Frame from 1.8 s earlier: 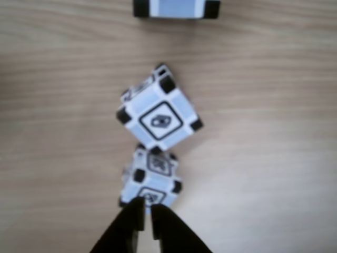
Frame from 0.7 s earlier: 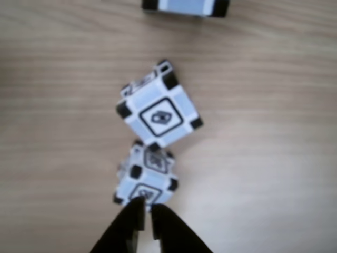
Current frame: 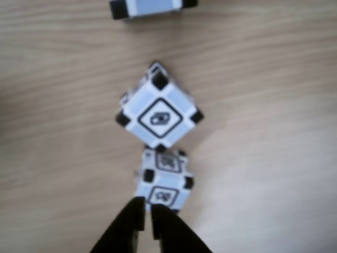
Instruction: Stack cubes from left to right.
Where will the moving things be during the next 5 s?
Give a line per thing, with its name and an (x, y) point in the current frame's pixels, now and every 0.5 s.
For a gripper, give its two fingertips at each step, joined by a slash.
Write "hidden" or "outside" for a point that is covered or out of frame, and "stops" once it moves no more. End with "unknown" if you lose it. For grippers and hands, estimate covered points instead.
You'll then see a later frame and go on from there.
white and blue cube with layered diamond symbol: (153, 5) (154, 6) (165, 27) (210, 125) (209, 132) (226, 143) (262, 171) (219, 147) (243, 189) (229, 210) (220, 211)
white and blue cube with paperclip symbol: (159, 108) (159, 109) (156, 142) (175, 208) (164, 212) (176, 223) (187, 237) (161, 232) (146, 241) hidden hidden
black robot gripper: (139, 198)/(157, 206) (139, 198)/(157, 206) (139, 198)/(157, 206) (139, 198)/(157, 206) (139, 198)/(325, 218) (139, 198)/(334, 225) (139, 198)/(336, 228) (139, 198)/(336, 226) (139, 198)/(336, 226) (139, 198)/(303, 216) (138, 198)/(282, 212)

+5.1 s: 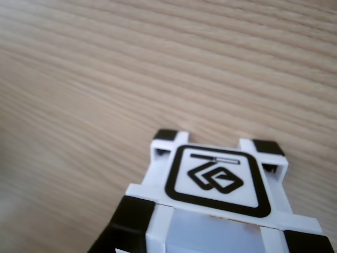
white and blue cube with layered diamond symbol: (219, 210) (219, 210) (219, 210) (219, 210) (220, 210) (220, 210) (220, 210) (223, 208) (229, 204) (225, 198) (215, 190)
white and blue cube with paperclip symbol: hidden hidden (146, 134) (153, 51) (157, 10) (158, 9) (160, 10) (175, 11) (199, 13) (199, 12) (183, 11)
black robot gripper: (138, 198)/(279, 212) (138, 198)/(279, 212) (138, 198)/(279, 212) (138, 198)/(279, 212) (138, 198)/(279, 212) (138, 198)/(279, 212) (138, 198)/(279, 212) (138, 198)/(296, 215) (139, 198)/(325, 220) (139, 198)/(336, 226) (139, 198)/(336, 231)

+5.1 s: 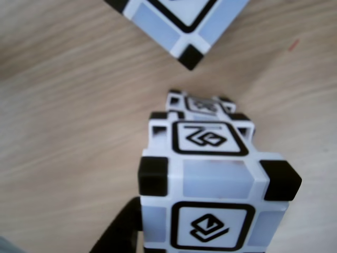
white and blue cube with layered diamond symbol: (213, 189) (232, 208) (240, 218) (208, 190) (185, 173) (146, 215) (202, 227) (237, 233) (255, 241) (274, 250) (253, 251)
white and blue cube with paperclip symbol: (180, 11) (217, 34) (240, 51) (209, 44) (184, 50) (164, 115) (181, 120) (199, 123) (225, 131) (244, 144) (203, 158)
black robot gripper: (139, 198)/(336, 232) (139, 198)/(336, 232) (139, 198)/(336, 232) (139, 198)/(336, 231) (139, 198)/(336, 228) (139, 198)/(336, 223) (139, 198)/(336, 226) (139, 198)/(336, 223) stops

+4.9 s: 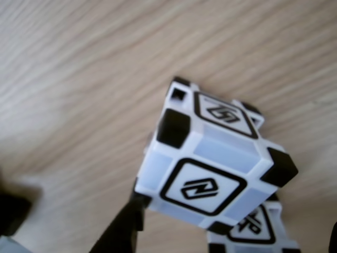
white and blue cube with layered diamond symbol: (253, 251) hidden hidden (219, 251) hidden hidden hidden hidden hidden hidden hidden
white and blue cube with paperclip symbol: (211, 157) (180, 161) (181, 164) (181, 169) (192, 183) (212, 197) (235, 204) (228, 194) (218, 189) stops
black robot gripper: (139, 198)/(336, 222) (139, 198)/(336, 222) (139, 198)/(336, 223) (139, 198)/(336, 223) (139, 198)/(336, 223) (139, 198)/(336, 222) (139, 198)/(329, 219) (139, 198)/(321, 217) (137, 198)/(291, 213) (137, 198)/(279, 212) (138, 198)/(279, 212)

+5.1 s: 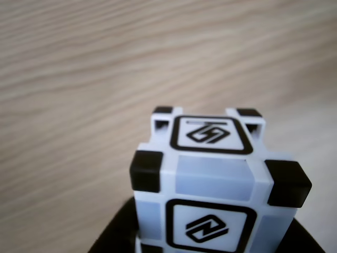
white and blue cube with layered diamond symbol: hidden hidden hidden (109, 151) (157, 144) (187, 126) (179, 104) (166, 104) (172, 107) (177, 110) (186, 114)
white and blue cube with paperclip symbol: (216, 187) (217, 187) (217, 187) (217, 187) (217, 187) (217, 187) (217, 187) (217, 187) (217, 187) (217, 187) (228, 188)
black robot gripper: (138, 198)/(279, 212) (138, 198)/(279, 212) (138, 198)/(280, 212) (138, 198)/(280, 212) (138, 198)/(280, 212) (138, 198)/(280, 212) (138, 198)/(280, 212) (138, 198)/(280, 212) (138, 198)/(280, 212) (138, 198)/(280, 212) (139, 198)/(299, 217)

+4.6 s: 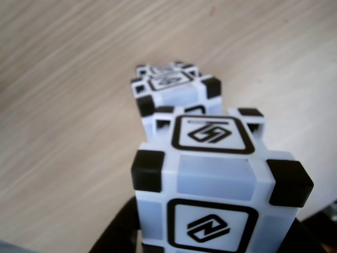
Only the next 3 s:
white and blue cube with layered diamond symbol: (178, 111) (189, 115) (199, 119) (195, 116) (181, 109) (122, 87) (137, 154)
white and blue cube with paperclip symbol: (217, 187) (231, 188) (245, 189) (238, 179) (219, 162) (150, 125) (160, 197)
black robot gripper: (138, 198)/(280, 212) (139, 198)/(304, 218) (139, 198)/(328, 224) (139, 198)/(336, 227) (139, 198)/(336, 227) (139, 198)/(305, 216) (140, 198)/(205, 208)

